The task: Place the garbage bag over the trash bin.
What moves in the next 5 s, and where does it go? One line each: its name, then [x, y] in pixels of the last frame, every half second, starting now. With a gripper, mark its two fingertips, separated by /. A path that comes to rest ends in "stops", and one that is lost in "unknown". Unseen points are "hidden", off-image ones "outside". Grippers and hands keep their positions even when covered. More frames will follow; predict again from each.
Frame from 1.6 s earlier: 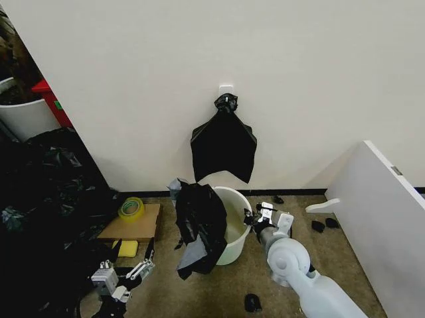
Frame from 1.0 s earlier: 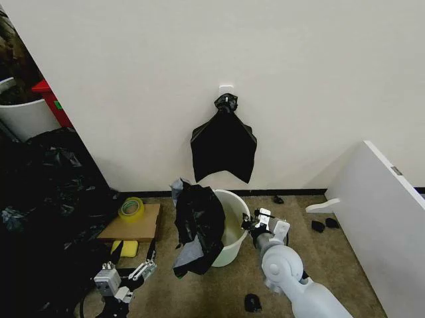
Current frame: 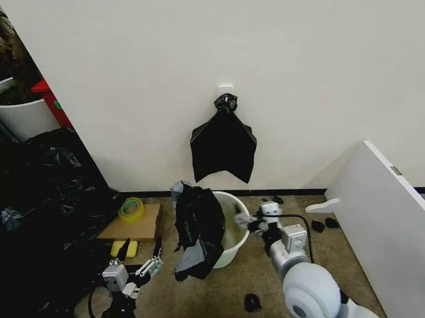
black garbage bag: [199, 230] [198, 229] [198, 227] [199, 227] [199, 228] [199, 228] [199, 227] [200, 227] [200, 226] [201, 225] [202, 221]
robot's left gripper: [130, 241]/[159, 238] [133, 241]/[162, 238] [143, 238]/[171, 236] [159, 235]/[186, 234] [165, 219]/[190, 218] [166, 215]/[188, 212] [175, 223]/[196, 218] [184, 224]/[205, 219] [187, 227]/[203, 223] [192, 228]/[196, 226] [187, 224]/[187, 224]
robot's right gripper: [257, 200]/[232, 205] [214, 214]/[190, 225] [210, 213]/[199, 218] [219, 214]/[219, 214] [211, 216]/[211, 216] [209, 217]/[209, 217] [211, 217]/[211, 217] [216, 216]/[216, 216] [217, 215]/[217, 215] [219, 215]/[219, 215] [223, 212]/[223, 212]

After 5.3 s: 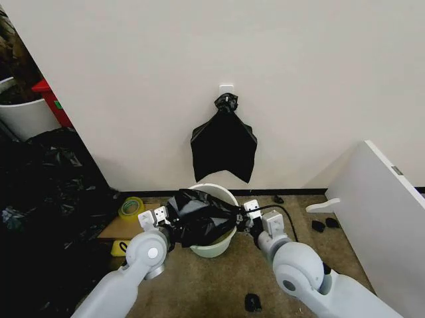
black garbage bag: [202, 218] [202, 221] [202, 224] [205, 227] [209, 230] [212, 236] [212, 238] [213, 238] [214, 238] [212, 240] [210, 240]
white trash bin: [208, 220] [203, 224] [203, 223] [207, 223] [212, 225] [216, 231] [217, 234] [216, 235] [215, 237] stops
robot's left gripper: [177, 220]/[177, 220] [173, 224]/[173, 224] [171, 221]/[172, 221] [176, 216]/[176, 216] [180, 214]/[180, 214] [185, 220]/[185, 220] [186, 224]/[186, 224] [185, 223]/[185, 223] [184, 216]/[184, 216] [186, 214]/[187, 214] [182, 212]/[183, 212]
robot's right gripper: [235, 207]/[235, 207] [247, 208]/[246, 208] [242, 210]/[234, 214] [234, 194]/[217, 216] [236, 201]/[226, 230] [223, 202]/[219, 230] [207, 210]/[206, 227] [206, 219]/[206, 221] [217, 196]/[216, 196] [228, 194]/[228, 194] [245, 207]/[245, 207]

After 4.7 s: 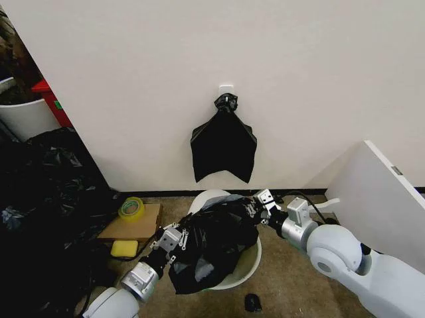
black garbage bag: [212, 241] [208, 240] [205, 238] [203, 236] [203, 231] [203, 232] [204, 229] [207, 225] [209, 224] [209, 224] [211, 230]
white trash bin: [217, 240] [212, 239] [206, 237] [203, 236] [205, 234] [205, 235] [205, 234] [206, 233] [208, 233] [208, 233] [209, 239]
robot's left gripper: [190, 215]/[190, 215] [181, 212]/[182, 212] [176, 213]/[177, 213] [174, 215]/[174, 215] [173, 217]/[173, 217] [173, 219]/[174, 219] [172, 218]/[172, 218] [171, 218]/[171, 218] [173, 216]/[173, 216] [171, 218]/[171, 218] [170, 220]/[170, 220]
robot's right gripper: [238, 199]/[237, 199] [245, 210]/[245, 210] [252, 194]/[242, 199] [267, 197]/[248, 205] [260, 214]/[240, 218] [239, 225]/[226, 229] [240, 221]/[239, 221] [258, 220]/[258, 220] [257, 234]/[256, 234] [267, 223]/[258, 224] [270, 218]/[248, 229]

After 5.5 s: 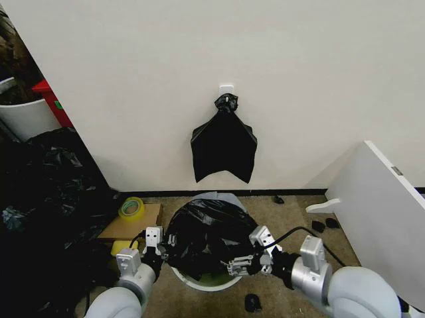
black garbage bag: [212, 235] [214, 235] [210, 230] [204, 230] [204, 232] [202, 231] [195, 227] [200, 232] [207, 239] [209, 239] [212, 238]
white trash bin: [210, 244] [211, 244] [205, 235] [199, 230] [201, 230] [200, 228] [192, 223] [199, 226] [207, 230] stops
robot's left gripper: [176, 226]/[176, 226] [177, 226]/[177, 226] [174, 223]/[174, 223] [164, 222]/[165, 222] [169, 226]/[169, 226] [168, 229]/[168, 229] [160, 222]/[160, 222] [163, 218]/[163, 218] [172, 219]/[172, 219] stops
robot's right gripper: [235, 231]/[215, 253] [226, 245]/[217, 255] [223, 248]/[223, 248] [224, 268]/[224, 268] [226, 274]/[226, 274] [230, 264]/[229, 268] [226, 271]/[225, 298] [237, 207]/[216, 237] [236, 194]/[216, 213] [230, 201]/[224, 207] [228, 202]/[228, 202]

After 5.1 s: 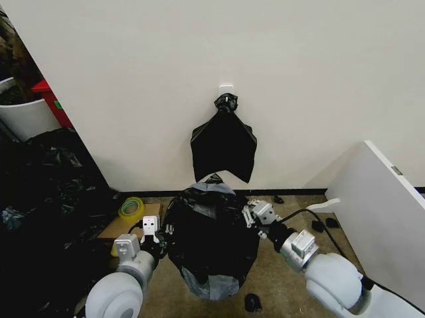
black garbage bag: [212, 237] [217, 231] [218, 229] [218, 229] [207, 218] [199, 215] [195, 212] [197, 211] [198, 211] [199, 209] [197, 206]
white trash bin: [209, 231] [212, 227] [216, 226] [215, 227] [205, 216] [198, 214] [194, 211] [195, 211] [197, 210] [197, 209] [196, 205]
robot's left gripper: [173, 219]/[173, 219] [176, 210]/[176, 210] [181, 202]/[181, 202] [184, 200]/[184, 201] [171, 201]/[171, 201] [162, 209]/[162, 209] [160, 211]/[160, 211] [163, 210]/[163, 210] [165, 209]/[165, 209] stops
robot's right gripper: [231, 198]/[231, 198] [246, 186]/[246, 187] [248, 193]/[248, 193] [255, 194]/[255, 194] [253, 189]/[247, 193] [268, 190]/[250, 195] [246, 231]/[222, 230] [215, 242]/[196, 242] [205, 237]/[198, 237] [202, 236]/[202, 236] [209, 246]/[209, 246]

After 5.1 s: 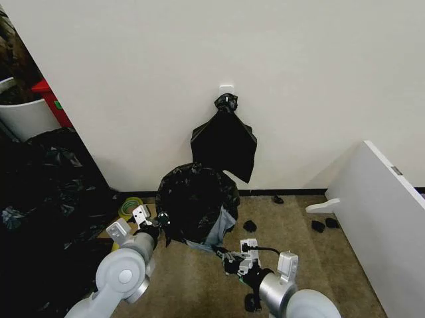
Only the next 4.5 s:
black garbage bag: [197, 205] [201, 207] [209, 216] [204, 214] [198, 212] [196, 213] [196, 216] [198, 217] [198, 217] [205, 215]
white trash bin: [196, 205] [199, 207] [207, 216] [202, 214] [195, 212] [193, 213] [194, 215] [195, 216] [195, 216] [201, 215]
robot's left gripper: [167, 209]/[167, 209] [167, 214]/[168, 214] [178, 228]/[178, 228] [171, 223]/[171, 223] [163, 220]/[164, 220] [159, 220]/[159, 220] [162, 221]/[162, 221] [164, 221]/[164, 221] [164, 222]/[164, 222] [170, 224]/[170, 224]
robot's right gripper: [211, 246]/[210, 246] [229, 244]/[229, 244] [232, 247]/[232, 247] [237, 248]/[237, 248] [245, 243]/[233, 246] [250, 243]/[227, 255] [243, 229]/[224, 242] [238, 231]/[229, 236] [237, 231]/[237, 231] [254, 224]/[254, 224]

